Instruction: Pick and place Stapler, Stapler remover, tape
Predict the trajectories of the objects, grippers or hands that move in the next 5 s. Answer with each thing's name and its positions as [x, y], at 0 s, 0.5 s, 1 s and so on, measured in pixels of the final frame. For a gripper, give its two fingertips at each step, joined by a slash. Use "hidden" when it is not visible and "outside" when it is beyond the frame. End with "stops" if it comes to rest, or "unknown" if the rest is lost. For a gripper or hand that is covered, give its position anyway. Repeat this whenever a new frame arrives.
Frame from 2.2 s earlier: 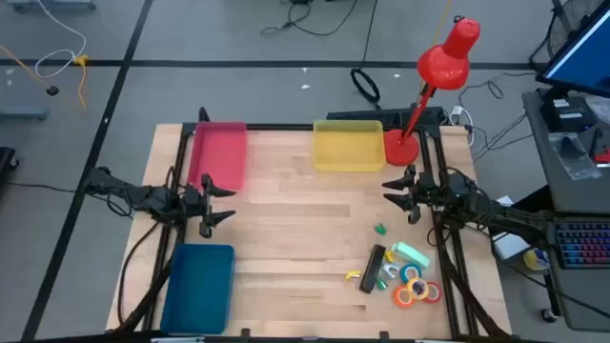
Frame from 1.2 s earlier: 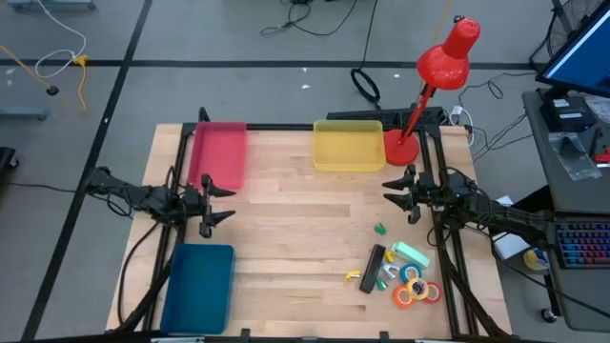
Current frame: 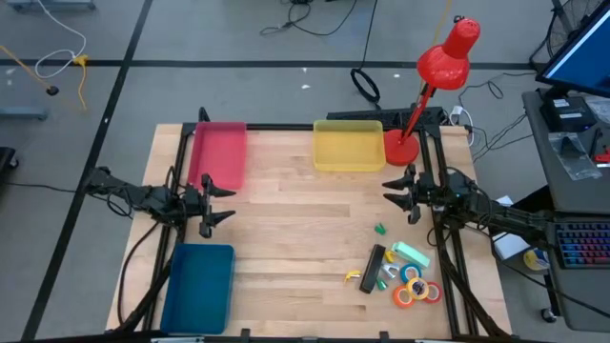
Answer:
robot's left gripper: [236, 195]/[236, 212] [235, 194]/[235, 210] [229, 186]/[225, 201] [230, 187]/[225, 200] [232, 190]/[228, 203] [234, 193]/[231, 206] stops
robot's right gripper: [382, 194]/[382, 186] [396, 177]/[393, 171] [408, 173]/[403, 167] [396, 184]/[390, 175] [379, 219]/[380, 214] [426, 237]/[435, 234] [429, 240]/[437, 236] [428, 241]/[435, 236] [421, 249]/[429, 244] stops

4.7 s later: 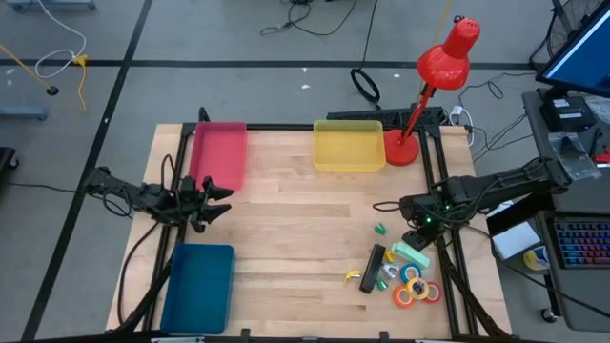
robot's right gripper: [418, 250]/[425, 246] [416, 247]/[422, 243] [412, 248]/[419, 244] [410, 247]/[419, 241] [403, 248]/[412, 242] [409, 255]/[416, 248] [413, 254]/[420, 246] [415, 258]/[423, 249] stops

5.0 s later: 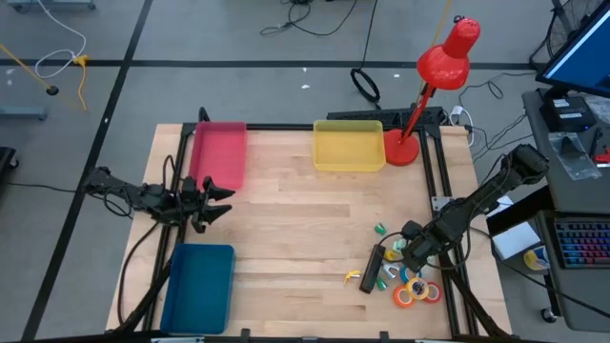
mint green stapler: [411, 253] [411, 252] [410, 249] [386, 234] [345, 208] [319, 192] [314, 184] [318, 189] [328, 197] [331, 207] [334, 215]
robot's left gripper: [235, 194]/[233, 207] [235, 194]/[233, 207] [235, 194]/[232, 207] [228, 184]/[221, 194] [224, 171]/[220, 177] [228, 172]/[225, 176] [245, 167]/[250, 177] [274, 166]/[285, 181] [301, 180]/[310, 197] [312, 193]/[318, 210] [319, 198]/[323, 215]
robot's right gripper: [417, 257]/[425, 248] [421, 257]/[426, 251] [421, 261]/[425, 256] [389, 244]/[393, 242] [334, 216]/[337, 213] [312, 199]/[315, 196] [312, 189]/[315, 184] [322, 198]/[325, 192] [335, 208]/[338, 203] [336, 218]/[338, 213] [339, 225]/[341, 220]

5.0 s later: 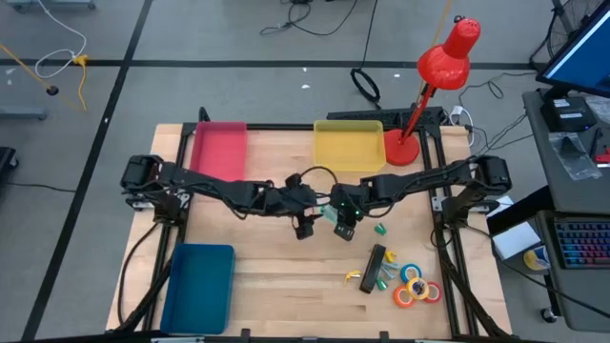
mint green stapler: [334, 215] [332, 221] [330, 224] [328, 225] [327, 225] [326, 226] [325, 226] [311, 223] [252, 179] [224, 158] [212, 150]
robot's left gripper: [319, 198]/[323, 215] [322, 197]/[326, 214] [323, 207]/[326, 224] [322, 212]/[323, 228] [322, 212]/[325, 228] [325, 213]/[328, 227] [325, 220]/[326, 227] [313, 219]/[315, 226] [254, 159]/[260, 165] [209, 141]/[217, 143] [206, 138]/[213, 138]
robot's right gripper: [339, 225]/[341, 220] [332, 231]/[334, 226] [329, 234]/[331, 228] [327, 233]/[328, 227] [325, 233]/[327, 227] [325, 233]/[327, 227] [325, 234]/[327, 228] [326, 238]/[330, 225] [325, 235]/[329, 222] [323, 232]/[328, 219] [322, 230]/[327, 218]

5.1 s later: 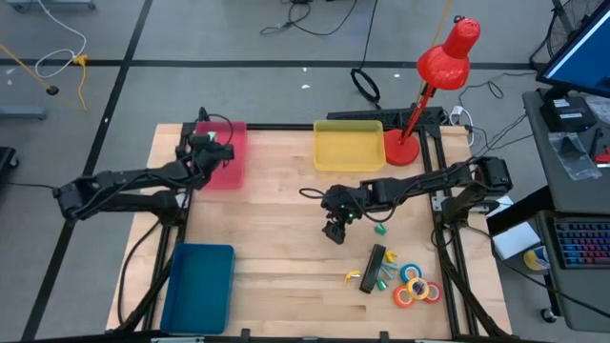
robot's left gripper: [205, 138]/[213, 138] [205, 140]/[212, 140] [209, 141]/[218, 142] [227, 131]/[235, 133] [241, 144]/[247, 148] [245, 149]/[251, 153] stops
robot's right gripper: [322, 230]/[327, 217] [321, 223]/[327, 212] [319, 223]/[324, 211] [338, 231]/[345, 220] [376, 241]/[390, 236] [380, 246]/[395, 242] [380, 246]/[396, 243] [378, 244]/[393, 242] [378, 247]/[394, 246] [369, 254]/[384, 255] [367, 261]/[381, 263]

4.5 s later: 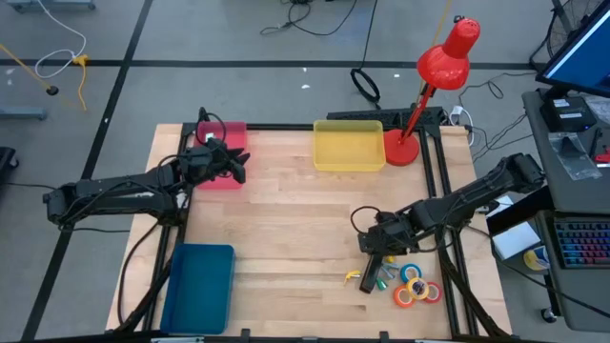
black stapler: [373, 269] [372, 270] [372, 272] [372, 272] [372, 272] [372, 272] [364, 259] [354, 242] [344, 225] [338, 214] [333, 205]
robot's left gripper: [245, 149]/[251, 154] [245, 149]/[251, 154] [245, 149]/[251, 154] [245, 149]/[251, 154] [245, 149]/[251, 154] [245, 149]/[251, 154] [245, 148]/[251, 153] [250, 150]/[255, 155] [261, 160]/[263, 167] [275, 164]/[278, 172] [303, 171]/[306, 181]
robot's right gripper: [369, 254]/[384, 255] [367, 261]/[381, 263] [370, 269]/[385, 272] [371, 267]/[386, 273] [370, 267]/[385, 273] [367, 268]/[382, 274] [366, 267]/[374, 270] [360, 257]/[367, 259] [345, 230]/[350, 229] [335, 200]/[338, 195] [331, 198]/[334, 191]

